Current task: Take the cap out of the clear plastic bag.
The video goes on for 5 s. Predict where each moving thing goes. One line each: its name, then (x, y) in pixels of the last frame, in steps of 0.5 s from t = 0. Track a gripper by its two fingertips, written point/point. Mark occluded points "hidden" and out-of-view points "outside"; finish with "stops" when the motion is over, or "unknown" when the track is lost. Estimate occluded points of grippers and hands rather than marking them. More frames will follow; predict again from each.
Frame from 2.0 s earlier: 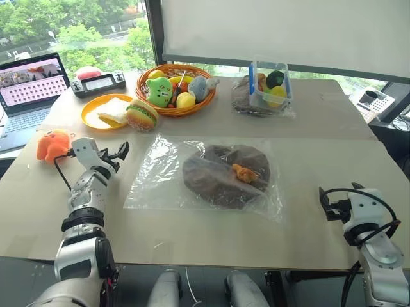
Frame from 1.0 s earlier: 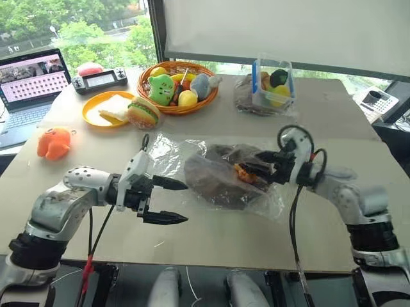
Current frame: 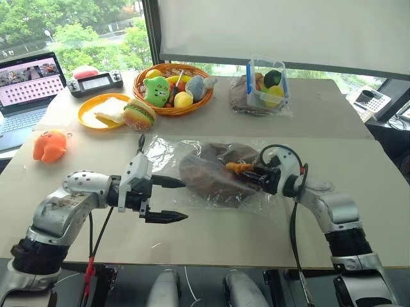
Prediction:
toy fried chicken drumstick: (240, 168) (275, 135) (332, 151) (334, 152) hidden (347, 159) (347, 159) (342, 158) (339, 156) (347, 160) (348, 161)
brown cap: (222, 175) (223, 173) (219, 172) (223, 173) (228, 174) (232, 173) (238, 171) (237, 169) (230, 168) (203, 182) (196, 181)
clear plastic bag: (202, 175) (204, 174) (202, 173) (206, 174) (211, 174) (217, 174) (229, 175) (228, 176) (218, 178) (188, 189) (177, 184)
left gripper: (186, 185)/(188, 216) (189, 185)/(191, 217) (193, 186)/(196, 219) (196, 186)/(199, 218) (207, 185)/(211, 217) (228, 186)/(234, 217) (264, 194)/(268, 221) (269, 188)/(271, 202) (255, 186)/(256, 194) (210, 205)/(209, 214) (186, 210)/(184, 213)
right gripper: (238, 173)/(244, 167) (269, 141)/(276, 135) (322, 156)/(334, 144) (311, 139)/(329, 128) (287, 156)/(307, 146) (274, 229)/(288, 210) (277, 241)/(294, 222) (277, 238)/(296, 219) (272, 233)/(291, 214) (266, 228)/(284, 210) (259, 227)/(277, 209)

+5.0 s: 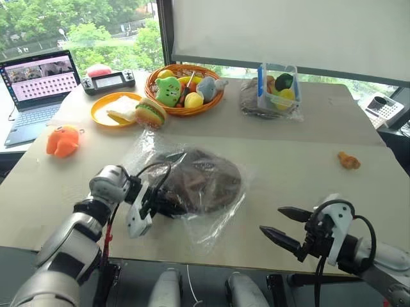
brown cap: (196, 181) (203, 174) (193, 172) (195, 173) (194, 173) (193, 173) (192, 173) (194, 173) (195, 173) (186, 173) (162, 173)
clear plastic bag: (177, 184) (186, 178) (175, 175) (176, 177) (175, 176) (174, 176) (173, 176) (174, 176) (174, 177) (164, 176) (141, 172)
left gripper: (186, 210)/(184, 213) (201, 198)/(192, 205) (193, 184)/(181, 204) (197, 192)/(198, 218) (216, 191)/(220, 216) (213, 219)/(202, 248) (215, 210)/(204, 234) (205, 214)/(194, 237) (220, 204)/(211, 223) (200, 214)/(196, 217) (157, 210)/(152, 214)
right gripper: (259, 227)/(277, 209) (257, 226)/(276, 210) (258, 222)/(276, 205) (259, 219)/(275, 201) (261, 219)/(276, 201) (261, 219)/(278, 203) (262, 220)/(279, 204) (263, 220)/(281, 204) (263, 221)/(281, 205) (261, 219)/(279, 204) (256, 215)/(272, 199)

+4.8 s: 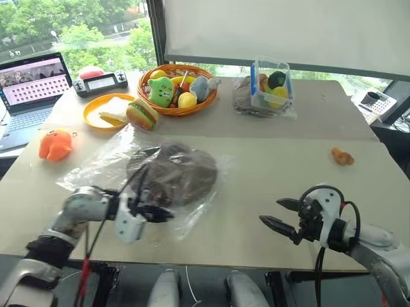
brown cap: (172, 174) (146, 171) (141, 173) (150, 177) (154, 178) (154, 180) (156, 180) (159, 175) (167, 176) (168, 172) (170, 168)
clear plastic bag: (150, 175) (128, 168) (124, 174) (130, 176) (133, 178) (133, 179) (135, 180) (145, 179) (148, 178) (151, 175) (153, 172)
left gripper: (174, 216)/(170, 219) (130, 201)/(125, 206) (114, 201)/(115, 233) (151, 202)/(154, 231) (168, 202)/(173, 224) (172, 201)/(177, 214) (176, 203)/(178, 207) (168, 188)/(169, 191) (179, 189)/(181, 192) (181, 181)/(183, 184) (183, 172)/(185, 176)
right gripper: (259, 217)/(276, 201) (251, 213)/(266, 196) (250, 214)/(265, 198) (250, 213)/(263, 196) (250, 214)/(263, 196) (250, 215)/(264, 197) (252, 215)/(266, 198) (240, 207)/(254, 189) (224, 193)/(238, 173) (209, 188)/(223, 167) (193, 183)/(208, 160)

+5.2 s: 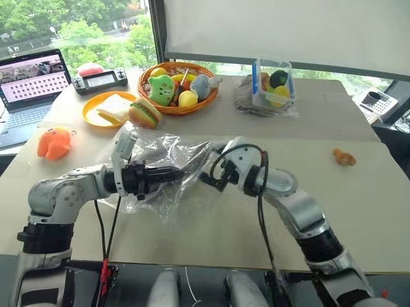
brown cap: (171, 168) (171, 171) (170, 171) (170, 173) (171, 173) (172, 173) (173, 173) (177, 171) (183, 178) (185, 179) (193, 178)
left gripper: (184, 171)/(185, 174) (186, 175)/(188, 178) (188, 176)/(189, 178) (188, 177)/(190, 179) (190, 167)/(195, 180) (188, 166)/(197, 184) (184, 168)/(194, 182) (189, 175)/(191, 177) (186, 173)/(193, 183) (187, 172)/(194, 185) (188, 177)/(193, 187)
right gripper: (195, 174)/(209, 148) (201, 177)/(215, 146) (191, 186)/(197, 150) (194, 176)/(197, 168) (195, 175)/(197, 169) (196, 175)/(198, 169) (198, 175)/(200, 169) (202, 175)/(204, 169) (208, 184)/(210, 180) (211, 186)/(213, 182) (220, 186)/(222, 182)

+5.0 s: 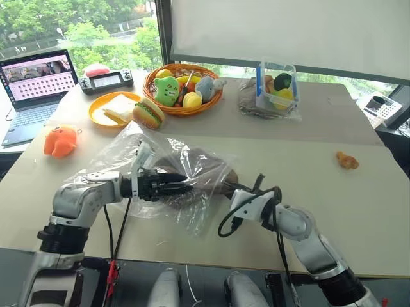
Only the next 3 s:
brown cap: (193, 178) (199, 177) (238, 178) (341, 73) (239, 165) (240, 171) (241, 170)
clear plastic bag: (157, 175) (158, 175) (152, 173) (162, 183) (160, 181) stops
left gripper: (188, 177)/(193, 187) (189, 178)/(191, 180) (188, 175)/(190, 177) (199, 196)/(200, 198) (210, 189)/(211, 192) (195, 170)/(200, 183) (172, 142)/(184, 153)
right gripper: (220, 186)/(222, 182) (225, 185)/(227, 180) (275, 184)/(279, 179) (365, 109)/(371, 107) (277, 173)/(280, 169) (275, 185)/(289, 174) (286, 181)/(308, 168)

